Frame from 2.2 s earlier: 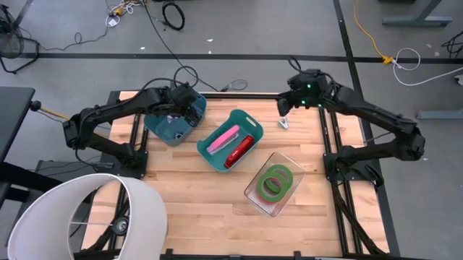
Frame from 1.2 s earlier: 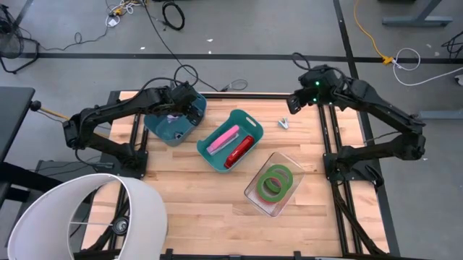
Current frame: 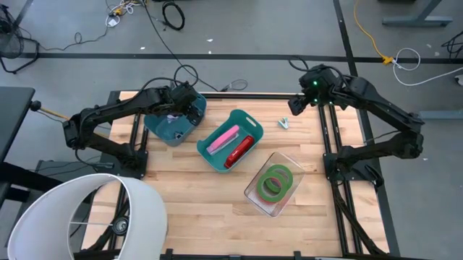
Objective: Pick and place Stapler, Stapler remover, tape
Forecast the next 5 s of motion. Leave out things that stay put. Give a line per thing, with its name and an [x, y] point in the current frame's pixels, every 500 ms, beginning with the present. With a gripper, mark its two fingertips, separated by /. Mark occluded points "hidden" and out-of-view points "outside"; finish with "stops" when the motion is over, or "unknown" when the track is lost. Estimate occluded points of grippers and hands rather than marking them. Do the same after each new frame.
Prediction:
robot's right gripper: [290, 100]/[302, 92] [286, 108]/[299, 99] [281, 113]/[294, 104] [280, 121]/[292, 114] [276, 123]/[287, 117] [278, 128]/[290, 123] [276, 123]/[287, 118] [276, 126]/[287, 121] [277, 125]/[286, 121] [278, 125]/[284, 122] [277, 121]/[282, 119]

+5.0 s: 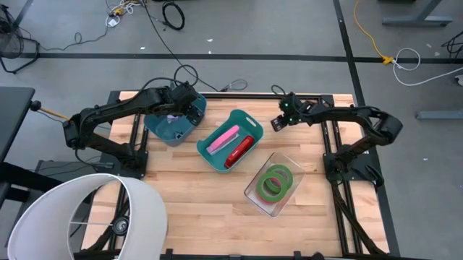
light blue staple remover: hidden hidden [271, 89] [267, 86] [265, 85] [262, 91] [260, 98] [255, 104] [249, 105] stops
robot's left gripper: [188, 104]/[196, 111] [188, 104]/[196, 111] [200, 100]/[208, 106] [227, 91]/[231, 98] [233, 88]/[234, 96] [246, 99]/[247, 107] [253, 103]/[254, 112] [253, 102]/[254, 113] [252, 104]/[254, 116] [252, 105]/[254, 115] [252, 107]/[253, 112]
robot's right gripper: [277, 121]/[282, 119] [271, 100]/[275, 99] [268, 89]/[271, 87] [264, 86]/[265, 83] [264, 83]/[264, 80] [262, 90]/[261, 86] [260, 99]/[259, 95] [254, 106]/[253, 102] [248, 106]/[248, 102] stops

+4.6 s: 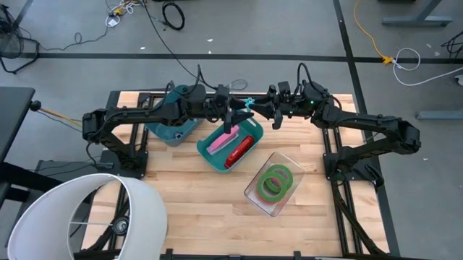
light blue staple remover: [249, 104] [249, 103] [249, 103] [243, 101] [237, 100] hidden hidden hidden hidden hidden [175, 123]
robot's left gripper: [252, 105]/[253, 114] [252, 107]/[253, 112] [252, 108]/[253, 112] [250, 106]/[251, 110] [234, 103]/[235, 107] [221, 113]/[222, 117] [197, 120]/[199, 124] [186, 120]/[189, 124] [172, 127]/[175, 130] [169, 124]/[174, 129] [172, 123]/[179, 130]
robot's right gripper: [248, 106]/[248, 102] [248, 106]/[248, 103] [248, 107]/[248, 103] [255, 105]/[254, 96] [263, 100]/[262, 91] [261, 103]/[260, 94] stops

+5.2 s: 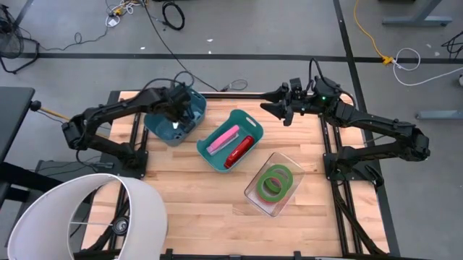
robot's left gripper: [180, 118]/[187, 125] [200, 109]/[207, 117] [207, 111]/[213, 119] [216, 106]/[221, 115] [223, 106]/[228, 115] [227, 115]/[229, 122] [229, 122]/[230, 125] [229, 139]/[229, 139] [222, 149]/[222, 149] [210, 153]/[210, 153] [196, 155]/[196, 155]

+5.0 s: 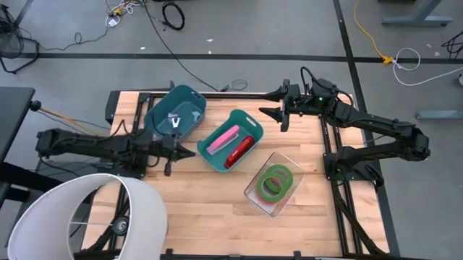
robot's left gripper: [196, 155]/[196, 155] [189, 152]/[189, 152] [185, 157]/[185, 157] [181, 163]/[181, 163] [180, 163]/[180, 163] [181, 159]/[181, 160] stops
robot's right gripper: [259, 109]/[260, 97] [259, 109]/[260, 97] [259, 109]/[260, 97] [259, 109]/[260, 97] [259, 109]/[260, 97] [259, 109]/[260, 97] [259, 109]/[260, 97] [260, 109]/[261, 97] [269, 109]/[268, 96] [285, 119]/[282, 104] [307, 139]/[302, 124]

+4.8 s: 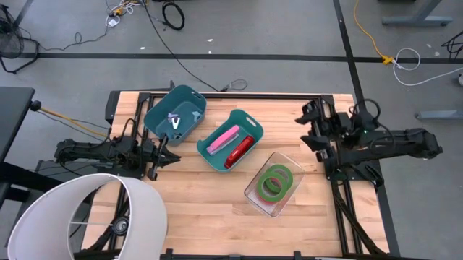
robot's right gripper: [300, 135]/[295, 119] [312, 145]/[307, 130] [316, 152]/[309, 138] [325, 168]/[316, 154] [305, 157]/[300, 145] [300, 151]/[299, 146] [301, 146]/[300, 144] [296, 146]/[296, 146] [291, 146]/[291, 146] stops

